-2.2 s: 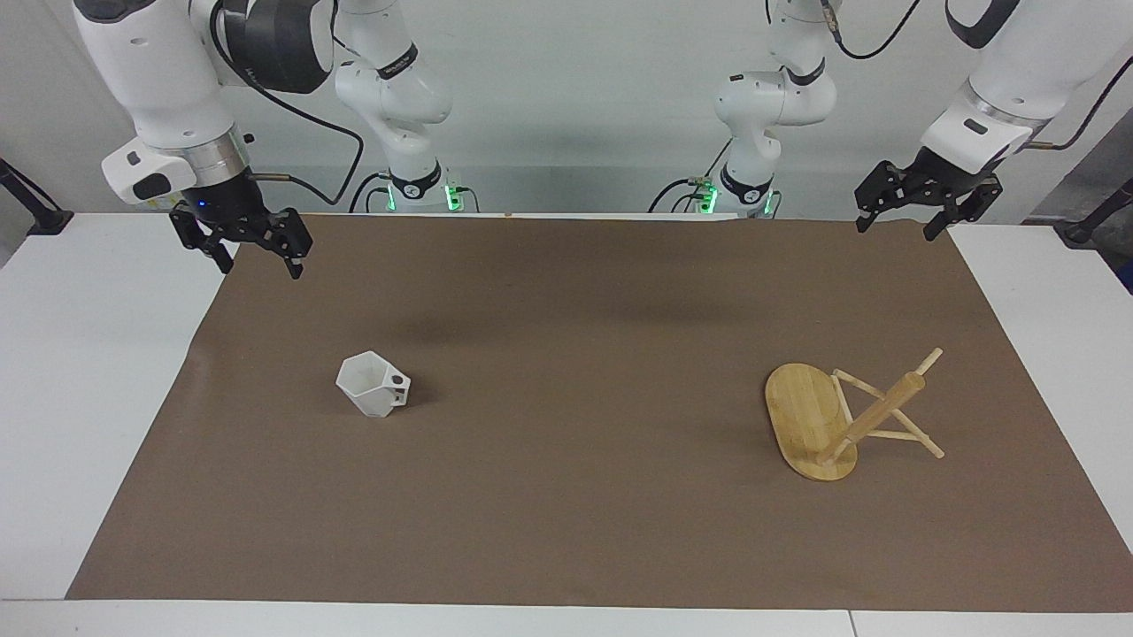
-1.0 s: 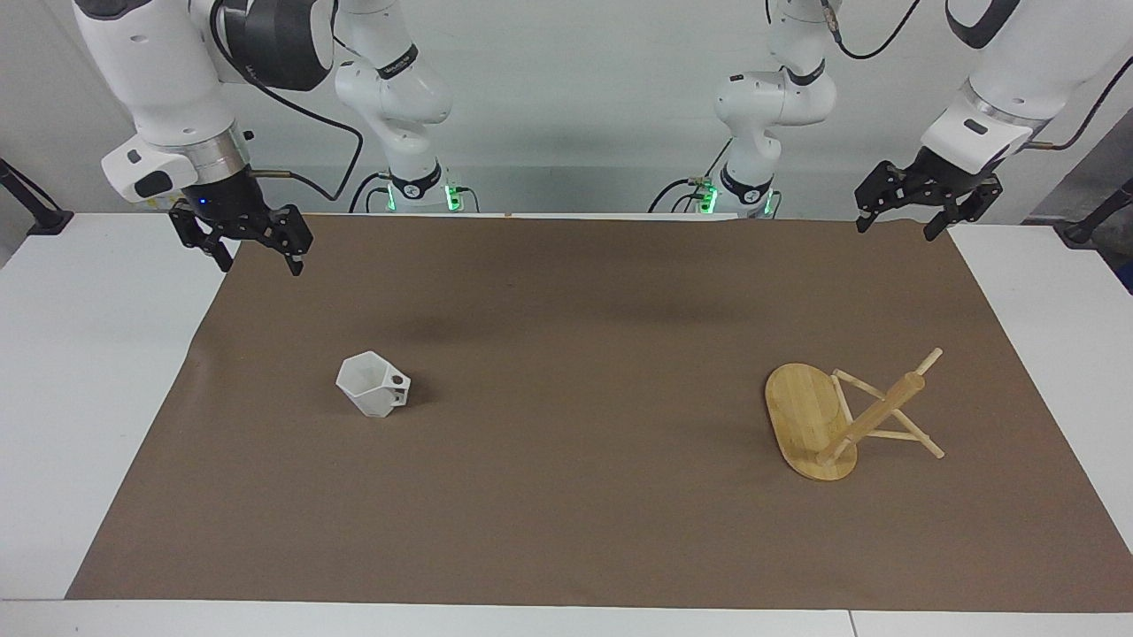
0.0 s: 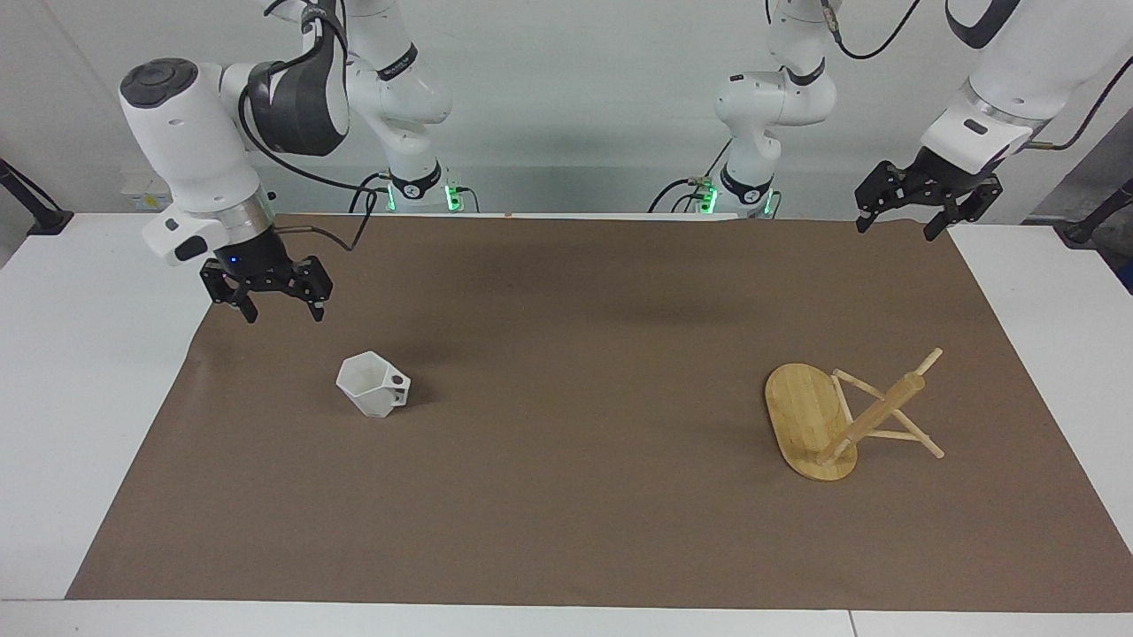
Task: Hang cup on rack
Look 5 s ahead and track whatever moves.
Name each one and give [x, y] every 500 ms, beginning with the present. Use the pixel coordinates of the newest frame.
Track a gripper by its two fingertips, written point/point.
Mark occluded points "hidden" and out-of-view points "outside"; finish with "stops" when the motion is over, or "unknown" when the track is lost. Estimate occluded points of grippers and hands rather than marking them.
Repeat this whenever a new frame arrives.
white faceted cup: [374, 384] [374, 384] [374, 384] [374, 384] [372, 384] [369, 383] [366, 381] [358, 353] [386, 302] [457, 271] [550, 265]
robot's left gripper: [864, 227]/[927, 234] [864, 227]/[927, 234] [862, 227]/[926, 234] [862, 227]/[925, 234] [864, 227]/[927, 233] [865, 229]/[928, 235] [861, 230]/[922, 234] [847, 239]/[898, 235] [817, 265]/[852, 252] [756, 294]/[776, 261] [701, 304]/[709, 261]
robot's right gripper: [255, 318]/[317, 317] [279, 369]/[335, 369] [303, 381]/[354, 383] [314, 381]/[357, 383] [327, 384]/[348, 385] [336, 385]/[342, 385] [338, 385]/[340, 385] [322, 360]/[324, 360] [345, 302]/[347, 302] [421, 279]/[423, 279] [519, 279]/[521, 278]

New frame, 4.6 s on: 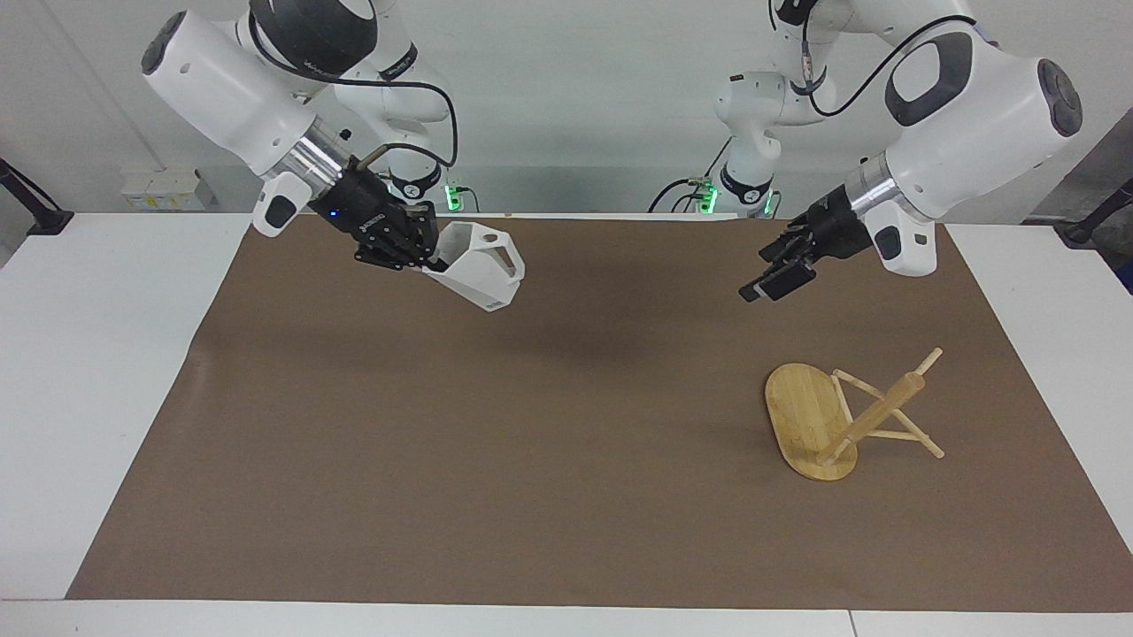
white faceted cup: [475, 265] [570, 265] [625, 267] [621, 274] [621, 274] [621, 274] [622, 274] [629, 275] [658, 298] [702, 334] [744, 365]
robot's left gripper: [748, 295]/[765, 259] [686, 303]/[693, 260] [652, 310]/[656, 263] [662, 326]/[655, 273] [655, 326]/[648, 274] [647, 321]/[641, 274] [644, 316]/[640, 279] [653, 318]/[647, 281] [681, 332]/[669, 293] [730, 362]/[707, 325] [770, 377]/[739, 345]
robot's right gripper: [442, 276]/[444, 275] [542, 279]/[544, 279] [593, 279]/[595, 279] [590, 286]/[592, 285] [591, 286]/[593, 285] [593, 285]/[594, 284] [591, 286]/[593, 285] [584, 288]/[602, 279] [554, 291]/[599, 268] [417, 307]/[473, 299] [311, 285]/[374, 281]

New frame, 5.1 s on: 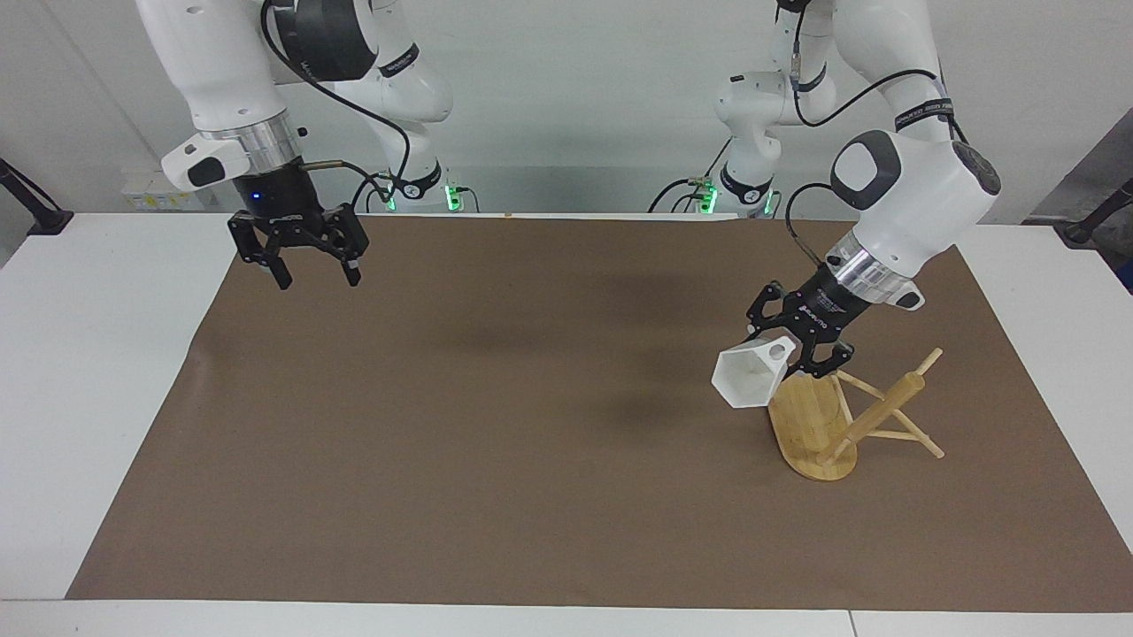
white faceted cup: [752, 372] [795, 380] [814, 385] [826, 387] [826, 385] [834, 384] [848, 424] [844, 414] stops
robot's left gripper: [779, 379]/[747, 348] [814, 381]/[778, 355] [830, 381]/[793, 359] [832, 380]/[796, 360] [829, 373]/[793, 357] [838, 370]/[802, 355] [857, 358]/[810, 340] [855, 321]/[804, 292] [842, 307]/[801, 264] [842, 301]/[824, 258] [846, 293]/[856, 260]
robot's right gripper: [292, 285]/[356, 282] [214, 275]/[279, 277] [218, 249]/[282, 251] stops

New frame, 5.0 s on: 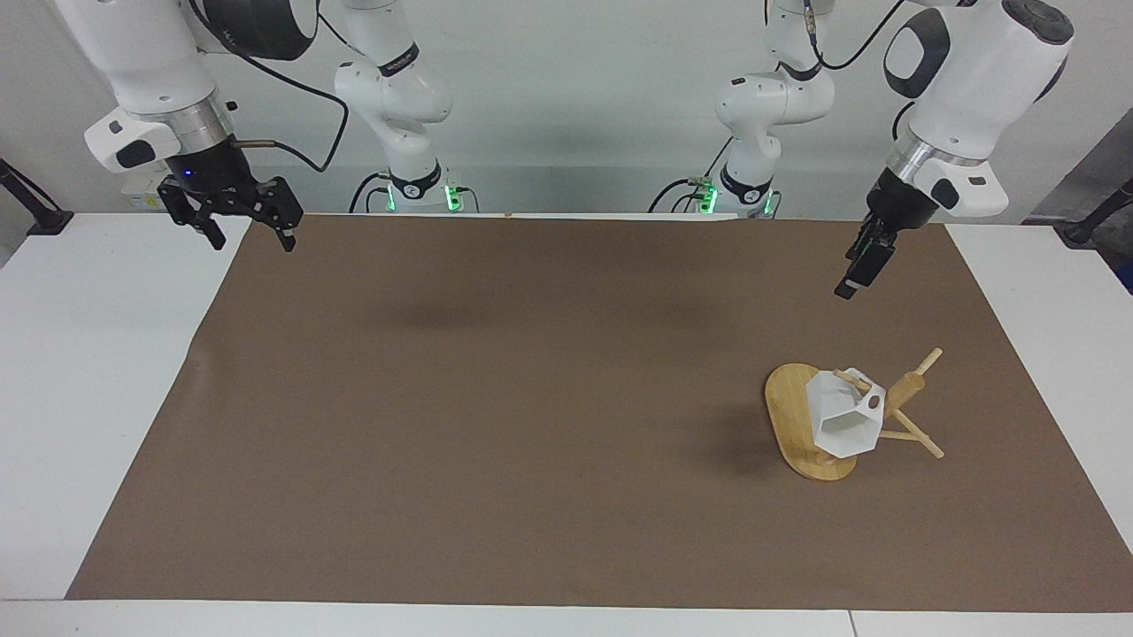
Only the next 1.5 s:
robot's left gripper: [845, 294]/[853, 260] [852, 281]/[890, 263] [858, 248]/[919, 249] [861, 235]/[925, 243]

